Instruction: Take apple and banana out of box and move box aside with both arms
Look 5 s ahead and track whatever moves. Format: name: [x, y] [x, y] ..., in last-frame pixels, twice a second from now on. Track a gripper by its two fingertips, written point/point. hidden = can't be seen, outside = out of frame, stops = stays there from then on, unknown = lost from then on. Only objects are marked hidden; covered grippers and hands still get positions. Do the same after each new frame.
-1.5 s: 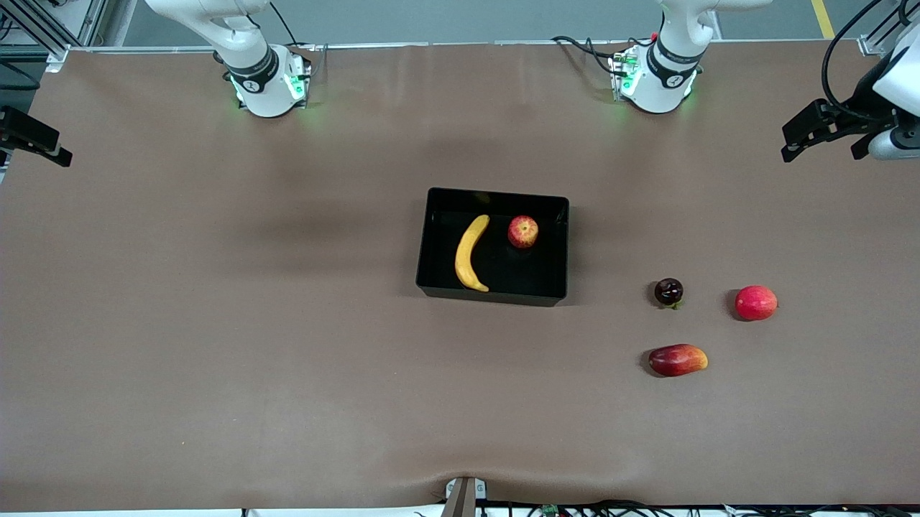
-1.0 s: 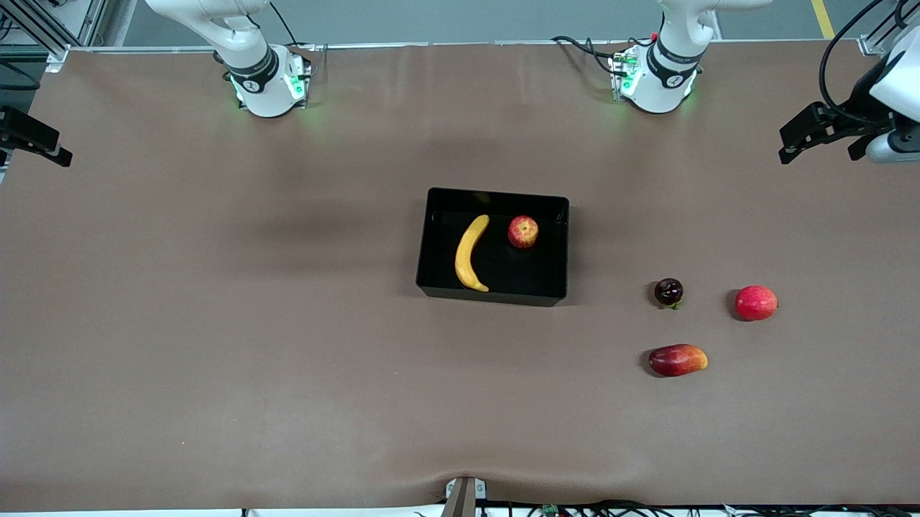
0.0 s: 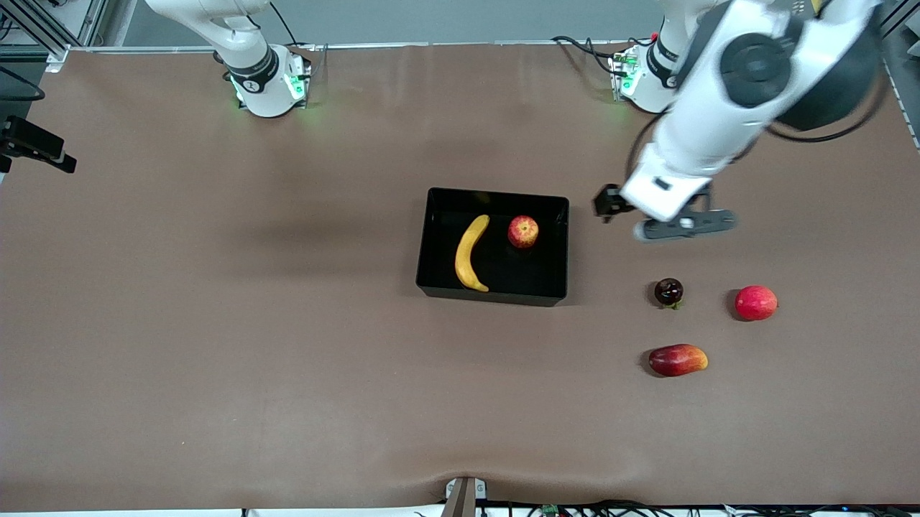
red-yellow apple: [523, 231] hidden hidden [523, 231] [523, 231] [523, 233] [568, 260] [670, 300] [714, 314] stops
robot's left gripper: [603, 219]/[654, 212] [537, 221]/[581, 213] [506, 229]/[544, 219] [507, 231]/[543, 221] [508, 231]/[540, 222] [507, 241]/[535, 232] [553, 264]/[585, 251] [654, 297]/[688, 286] [700, 315]/[732, 306] stops
robot's right gripper: [11, 166]/[72, 167] [11, 166]/[72, 167] [11, 166]/[72, 167] [11, 166]/[72, 167] [11, 166]/[72, 167] [11, 166]/[72, 167] [11, 167]/[72, 167] [12, 167]/[72, 167] [13, 168]/[73, 168] [13, 168]/[74, 168] [27, 178]/[85, 178]

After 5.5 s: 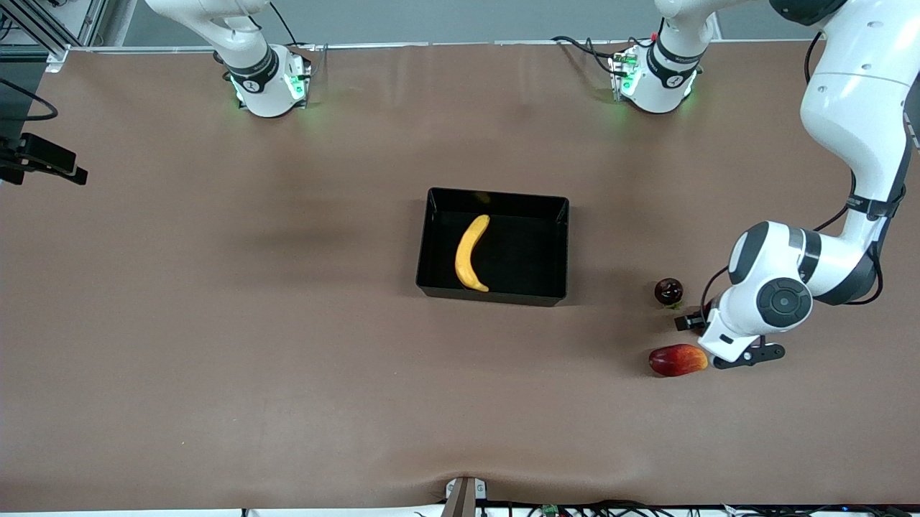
yellow banana: [469, 253] [469, 253] [469, 253] [469, 253] [469, 253] [473, 254] [482, 264] [516, 304] [631, 350] [710, 378] [749, 383]
robot's left gripper: [686, 323]/[727, 314] [637, 301]/[683, 297] [516, 259]/[559, 263] [465, 256]/[503, 264] [451, 253]/[487, 260] [457, 254]/[476, 258] [468, 265]/[483, 267] [498, 296]/[515, 299] [612, 333]/[630, 338] [696, 355]/[713, 363] [742, 363]/[757, 374]
robot's right gripper: [24, 178]/[83, 178] [24, 178]/[83, 178] [23, 178]/[81, 178] [22, 178]/[80, 178] [22, 178]/[81, 178] [36, 181]/[93, 181] [112, 195]/[164, 190] [252, 210]/[300, 209] [386, 228]/[430, 229] [407, 250]/[447, 251] [417, 258]/[436, 258]

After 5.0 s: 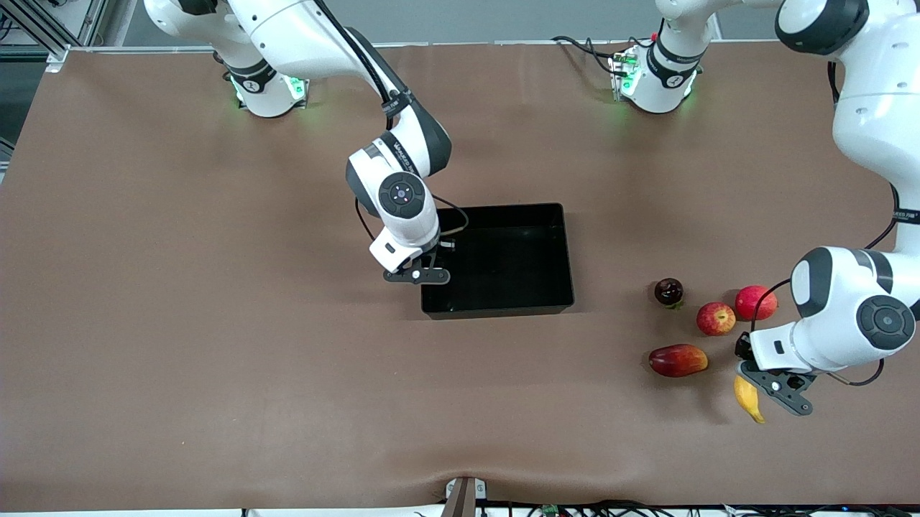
black box: [496, 260] [498, 266] [452, 278] [377, 286] [297, 283] [229, 273] [195, 265] [202, 264] [209, 262] stops
robot's left gripper: [742, 363]/[757, 374] [744, 367]/[757, 380] [729, 360]/[741, 372] [728, 355]/[758, 386] [755, 356]/[797, 391] [742, 310]/[793, 335] [757, 261]/[818, 277] [776, 221]/[844, 226] [781, 189]/[849, 190] [777, 163]/[842, 162] [775, 159]/[838, 158]
robot's right gripper: [417, 258]/[436, 258] [425, 260]/[427, 260] [383, 259]/[385, 259] [306, 268]/[309, 269] [216, 271]/[219, 272] [151, 266]/[154, 266] [115, 262]/[118, 262] [138, 258]/[140, 258] [134, 258]/[149, 257] [92, 281]/[129, 273] [30, 305]/[84, 288]

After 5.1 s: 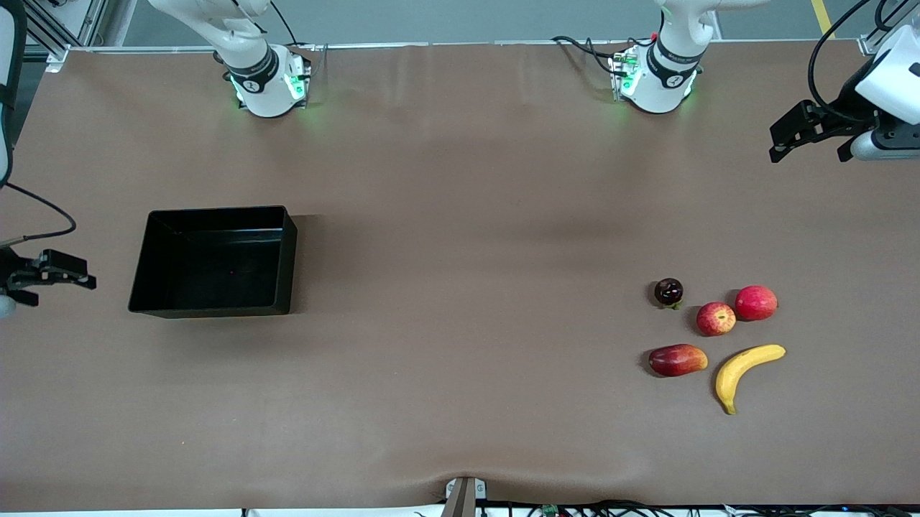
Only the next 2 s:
robot's right gripper: [36, 300]/[90, 284] [22, 221]/[75, 213] [1, 163]/[59, 156] [12, 164]/[72, 158] [17, 175]/[79, 169]

